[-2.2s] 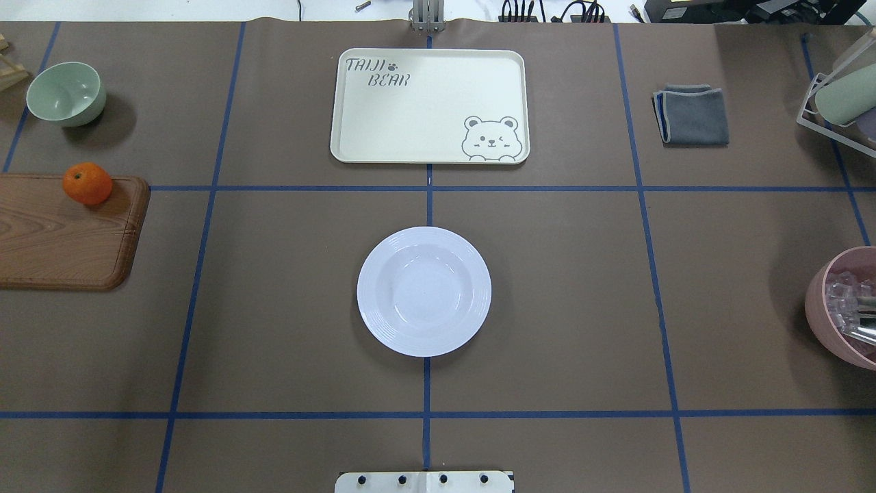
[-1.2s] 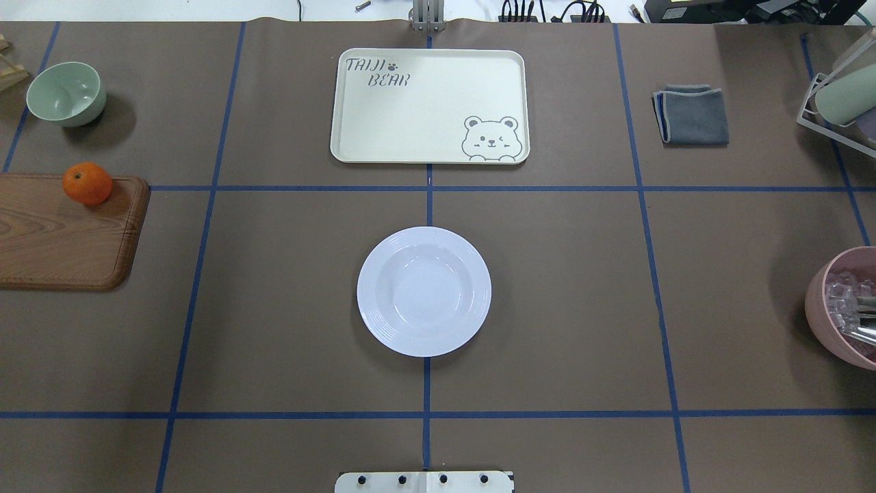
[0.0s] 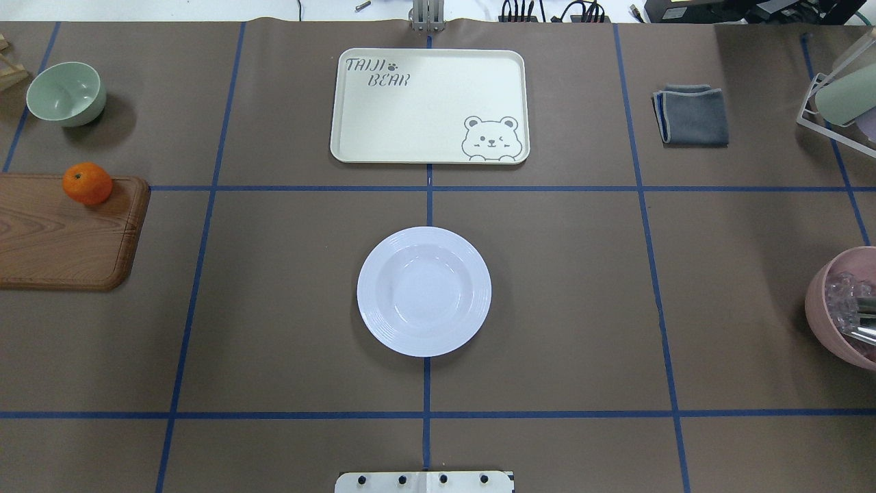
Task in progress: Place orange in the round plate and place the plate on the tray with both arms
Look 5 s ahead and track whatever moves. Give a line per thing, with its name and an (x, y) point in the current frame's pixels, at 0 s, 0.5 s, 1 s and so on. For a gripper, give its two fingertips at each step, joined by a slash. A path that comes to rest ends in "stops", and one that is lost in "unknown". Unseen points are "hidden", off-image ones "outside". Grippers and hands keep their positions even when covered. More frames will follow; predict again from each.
orange: (88, 183) (88, 183) (88, 183) (88, 183) (88, 183) (89, 184) (94, 184) (116, 162) (181, 165) (280, 205) (378, 244)
robot's left gripper: outside outside outside/(10, 162) (31, 164)/(79, 172) (58, 164)/(104, 172) (70, 177)/(115, 187) (74, 182)/(118, 192) (98, 167)/(133, 175) (161, 140)/(202, 142) (279, 178)/(322, 171) (356, 248)/(399, 238)
robot's right gripper: outside (756, 154)/(808, 151) (679, 194)/(735, 192) (647, 217)/(701, 214) (638, 224)/(693, 220) (636, 228)/(690, 224) (635, 230)/(689, 226) (629, 228)/(682, 223) (603, 218)/(652, 219) (579, 208)/(618, 232) (537, 240)/(564, 272)

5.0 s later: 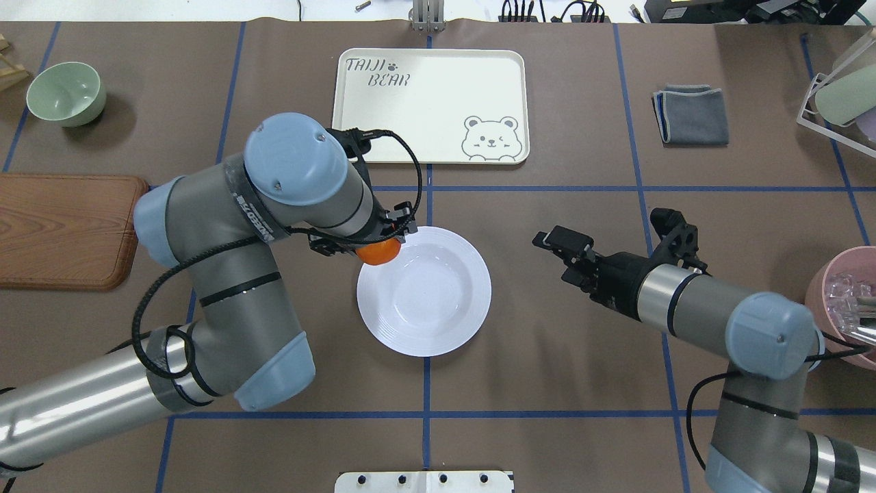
orange: (378, 244) (394, 262) (411, 280) (419, 289) (419, 289) (419, 289) (419, 289) (419, 289) (416, 287) (407, 281) (407, 281)
robot's left gripper: (356, 247)/(398, 237) (392, 284)/(432, 275) (399, 291)/(441, 282) (392, 273)/(447, 266) (246, 175)/(305, 181) outside/(41, 85) outside outside outside outside outside
robot's right gripper: (537, 239)/(565, 271) (520, 272)/(544, 303) (513, 286)/(537, 316) (509, 300)/(535, 329) (500, 324)/(527, 351) (479, 327)/(505, 353) (474, 323)/(500, 350) (462, 307)/(489, 335) (447, 297)/(474, 325) (443, 296)/(463, 318) (443, 296)/(464, 319)

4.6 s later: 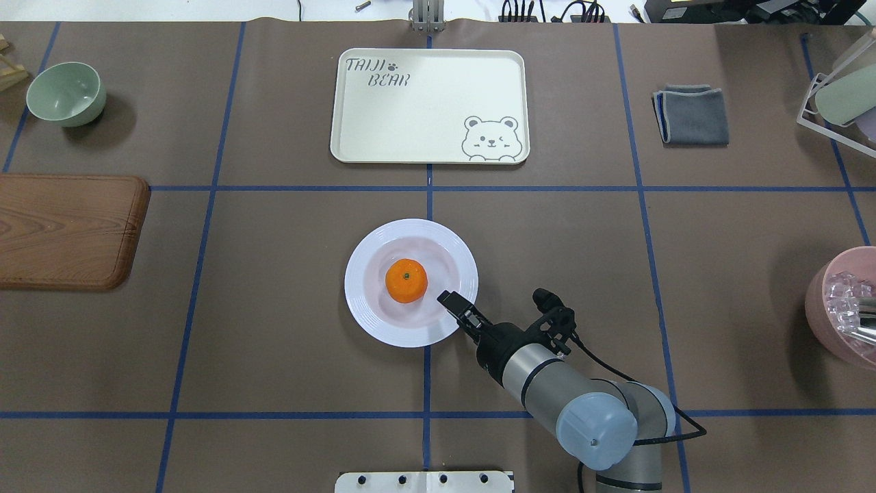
orange: (407, 281) (407, 281) (406, 280) (399, 274) (392, 269) (381, 258) (365, 230) (368, 184) (387, 145) (407, 107) (426, 69)
round white plate: (411, 282) (411, 282) (410, 282) (404, 276) (398, 270) (391, 261) (381, 242) (386, 197) (400, 158) (415, 118) (430, 80)
robot's right gripper: (443, 296)/(463, 318) (442, 296)/(463, 319) (438, 294)/(459, 316) (431, 294)/(449, 312) (437, 298)/(442, 303) (434, 280)/(436, 283) (423, 259)/(424, 261) (432, 217)/(432, 219) (440, 143)/(441, 145) (449, 98)/(450, 101) (441, 109)/(441, 111)

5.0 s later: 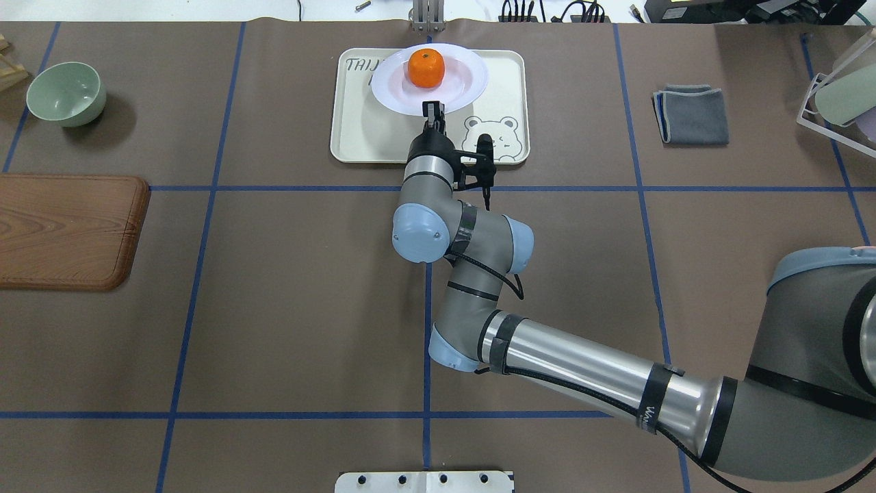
robot's right gripper: (441, 109)/(441, 111) (433, 106)/(437, 124) (400, 113)/(423, 153) (408, 110)/(449, 148) (524, 101)/(578, 118) (710, 96)/(769, 92) outside outside outside outside outside

